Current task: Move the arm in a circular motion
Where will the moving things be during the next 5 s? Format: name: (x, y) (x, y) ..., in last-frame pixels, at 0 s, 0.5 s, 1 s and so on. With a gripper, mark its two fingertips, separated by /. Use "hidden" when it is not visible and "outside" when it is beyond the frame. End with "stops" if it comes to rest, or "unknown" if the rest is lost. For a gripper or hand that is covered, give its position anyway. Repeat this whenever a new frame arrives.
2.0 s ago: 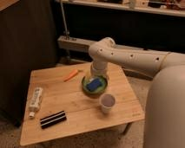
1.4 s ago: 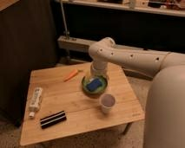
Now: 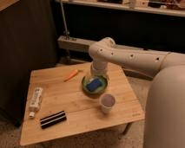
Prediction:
robot's right gripper: (87, 80)/(106, 78) (87, 85)/(106, 83) (77, 98)/(85, 96) (57, 98)/(58, 97) (59, 86)/(60, 85) (70, 72)/(71, 72) (90, 68)/(91, 68) (108, 74)/(109, 74) (115, 90)/(116, 90) (101, 105)/(102, 104) (73, 105)/(74, 105)

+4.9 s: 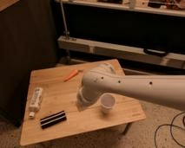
robot's right gripper: (77, 107)/(78, 107) (63, 91)/(64, 91) (73, 75)/(74, 75) (92, 71)/(93, 71) (110, 77)/(111, 77) (117, 92)/(119, 92) (99, 105)/(100, 105) (73, 102)/(74, 102) (64, 82)/(66, 82) (74, 68)/(76, 68) (93, 67)/(94, 66)

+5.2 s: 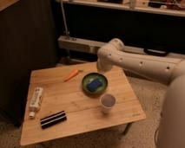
robot's right gripper: (99, 70)/(100, 70) (107, 87)/(108, 86) (91, 98)/(92, 97) (64, 97)/(66, 96) (59, 83)/(60, 82) (74, 71)/(75, 71) (96, 70)/(97, 70) (108, 80)/(110, 80) (98, 94)/(99, 94) (71, 100)/(73, 99) (62, 88)/(63, 87)

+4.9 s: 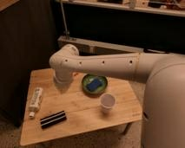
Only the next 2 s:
robot's right gripper: (62, 91)/(63, 90) (73, 77)/(74, 77) (93, 72)/(94, 72) (106, 76)/(107, 76) (98, 88)/(99, 88)

